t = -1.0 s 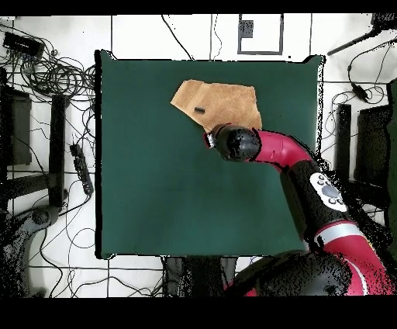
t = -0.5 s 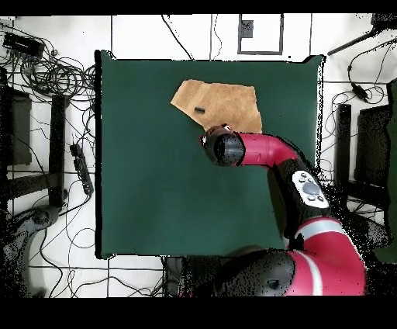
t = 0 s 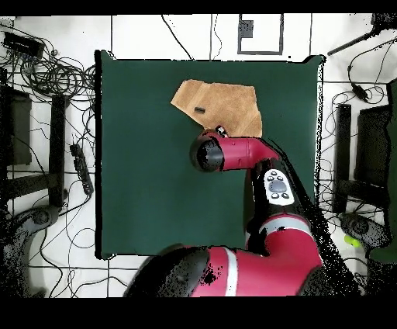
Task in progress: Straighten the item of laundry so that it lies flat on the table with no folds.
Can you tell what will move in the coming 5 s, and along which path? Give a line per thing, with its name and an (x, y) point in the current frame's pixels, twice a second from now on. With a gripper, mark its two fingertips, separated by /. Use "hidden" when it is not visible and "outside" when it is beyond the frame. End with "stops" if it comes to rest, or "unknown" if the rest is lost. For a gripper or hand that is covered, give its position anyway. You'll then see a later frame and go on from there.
gripper: (208, 135)/(218, 130) (213, 134)/(221, 131) (223, 130)/(223, 130) (223, 130)/(223, 130) (223, 129)/(223, 129) (223, 128)/(223, 128) (223, 127)/(223, 127) (224, 126)/(224, 126) (224, 125)/(224, 125) (224, 125)/(224, 125) (221, 120)/(221, 120)

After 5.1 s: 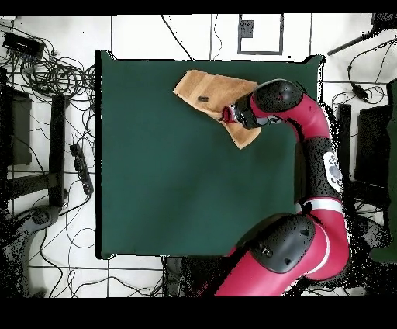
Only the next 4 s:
tan towel: (224, 103) (223, 97) (226, 91) (233, 84) (256, 76) (263, 76) (261, 79) stops
gripper: (220, 119)/(220, 119) (219, 113)/(219, 113) (218, 111)/(218, 111) (230, 102)/(230, 102) (265, 90)/(265, 90) (274, 89)/(274, 89) (263, 92)/(269, 91) (252, 90)/(264, 88) (244, 98)/(256, 95)

